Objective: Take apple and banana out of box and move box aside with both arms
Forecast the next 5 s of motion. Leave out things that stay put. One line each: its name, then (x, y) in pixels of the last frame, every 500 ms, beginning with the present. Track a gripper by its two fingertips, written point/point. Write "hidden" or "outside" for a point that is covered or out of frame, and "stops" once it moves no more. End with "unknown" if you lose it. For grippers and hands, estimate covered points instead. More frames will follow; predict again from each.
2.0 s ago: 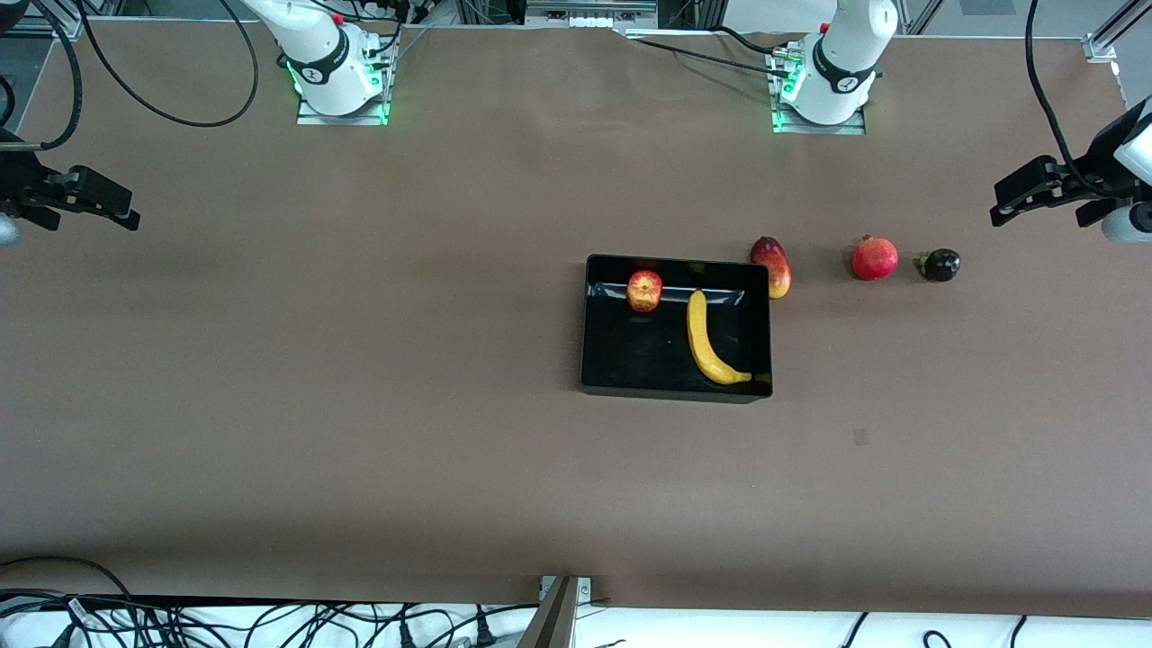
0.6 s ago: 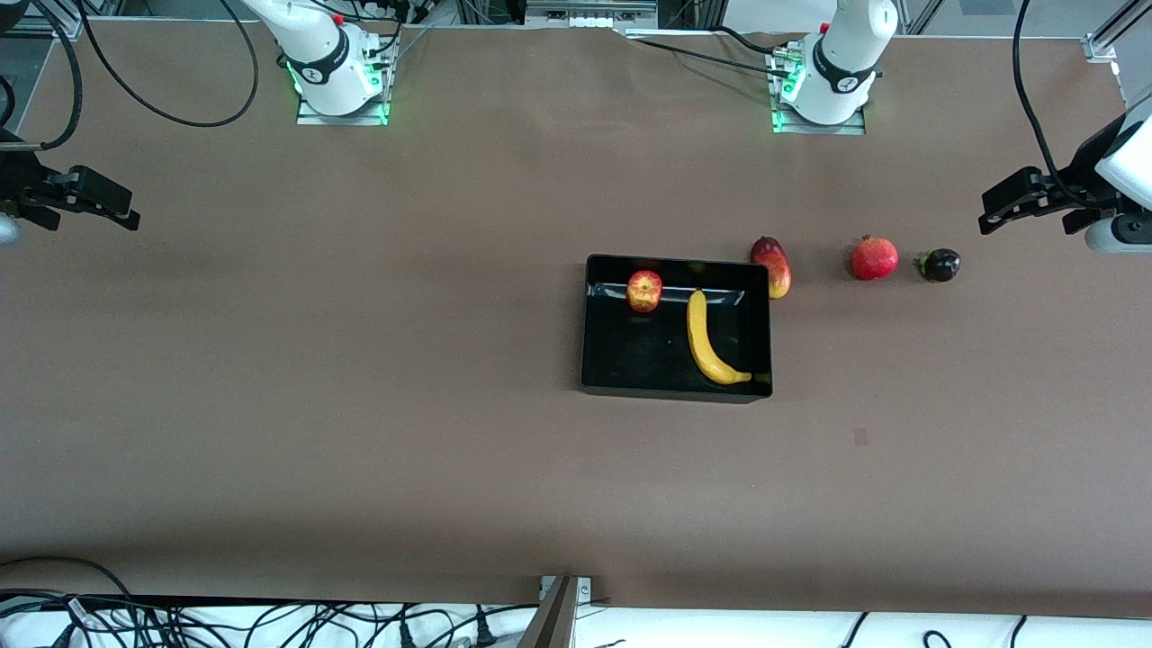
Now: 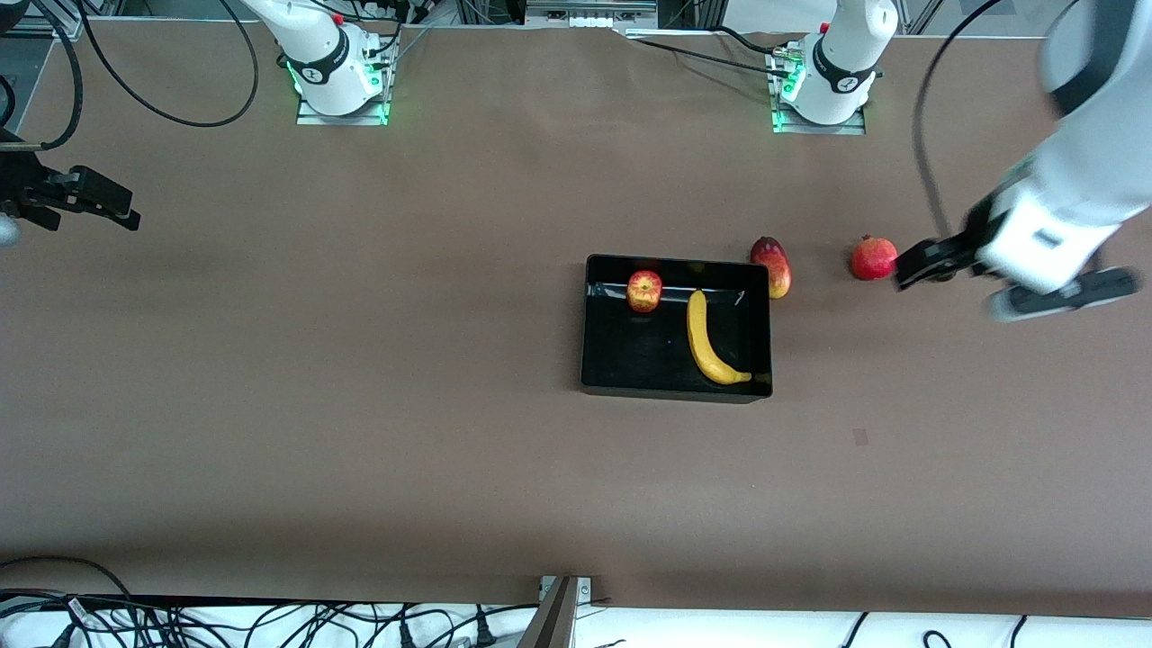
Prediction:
red-yellow apple: (644, 290) (644, 290) (644, 290) (644, 290) hidden hidden hidden hidden (870, 382) stops
robot's left gripper: (902, 282)/(970, 269) (736, 332)/(790, 317) (661, 324)/(708, 308) (630, 314)/(673, 298) (624, 307)/(663, 291) (630, 304)/(659, 292) (721, 323)/(757, 312) (832, 359)/(868, 354) (847, 394)/(881, 390) (845, 394)/(887, 391) (796, 372)/(848, 363)

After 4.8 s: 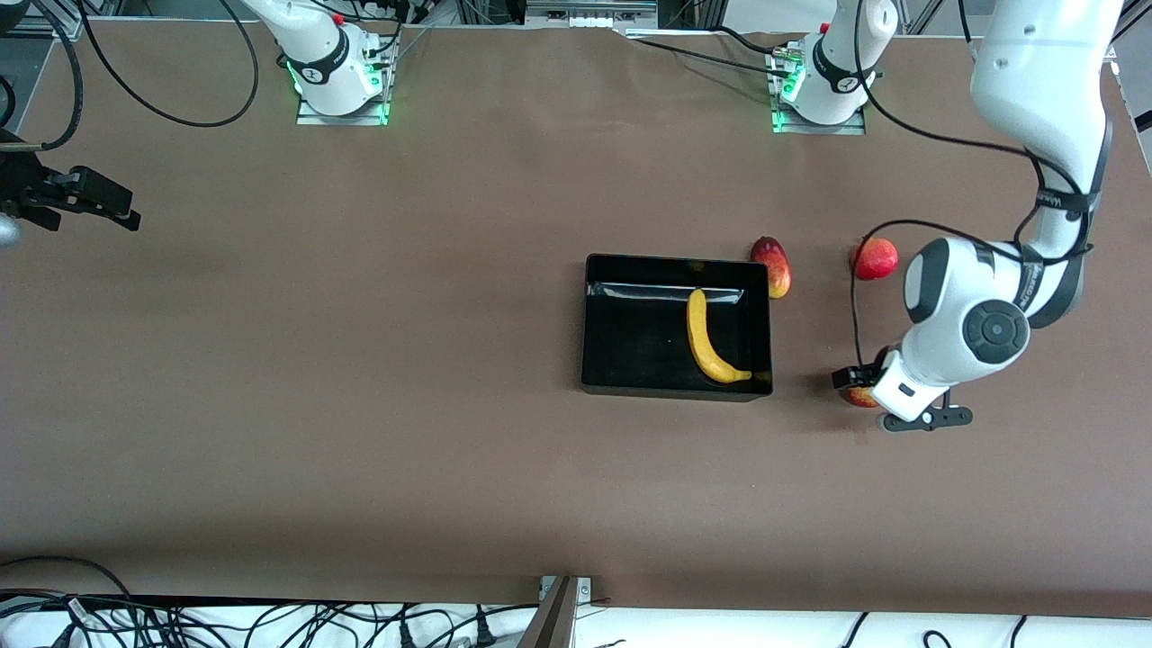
yellow banana: (707, 344) (707, 344) (707, 344) (707, 344) (704, 344) (702, 344) (724, 338) (801, 332) (924, 358) (926, 394) (926, 406)
robot's left gripper: (841, 384)/(892, 378) (722, 350)/(772, 339) (670, 337)/(716, 324) (660, 337)/(703, 325) (665, 337)/(695, 329) (674, 334)/(690, 329) (696, 329)/(714, 323) (780, 312)/(801, 309) (908, 345)/(929, 346) (905, 382)/(923, 383) (898, 389)/(926, 389)
robot's right gripper: (62, 225)/(134, 225) (62, 225)/(134, 225) (62, 225)/(134, 225) (62, 225)/(134, 225) (62, 225)/(134, 225) (62, 225)/(134, 225) (63, 225)/(134, 225) (117, 232)/(187, 226) (275, 285)/(337, 271) (444, 313)/(500, 304) (544, 314)/(596, 308)

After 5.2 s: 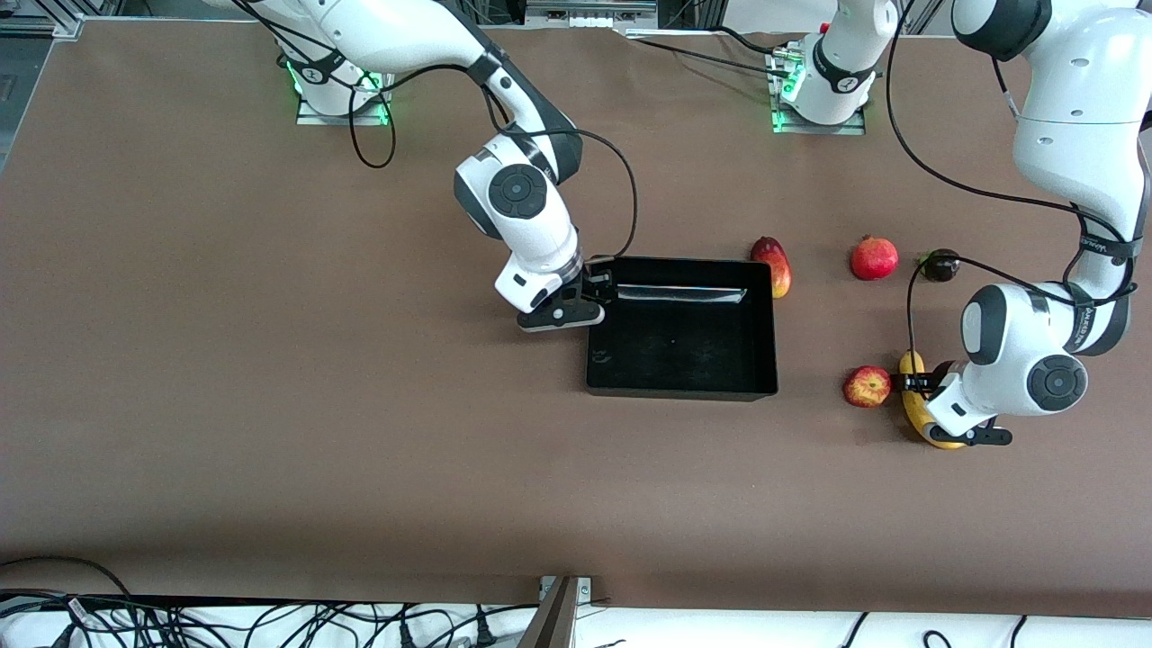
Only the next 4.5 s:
black rectangular box: (682, 328) (649, 339) (616, 350) (473, 373) (350, 340) (342, 333) (353, 329) stops
robot's left gripper: (897, 382)/(940, 384) (937, 343)/(996, 345) (958, 288)/(1024, 293) (1006, 246)/(1083, 249) (998, 246)/(1074, 251) stops
robot's right gripper: (562, 319)/(608, 313) (594, 325)/(600, 324) (547, 339)/(549, 339) (384, 351)/(386, 351) (267, 322)/(269, 322) (268, 316)/(271, 317) (240, 299)/(277, 301) (133, 273)/(195, 272) (81, 263)/(151, 265) (40, 247)/(114, 249)

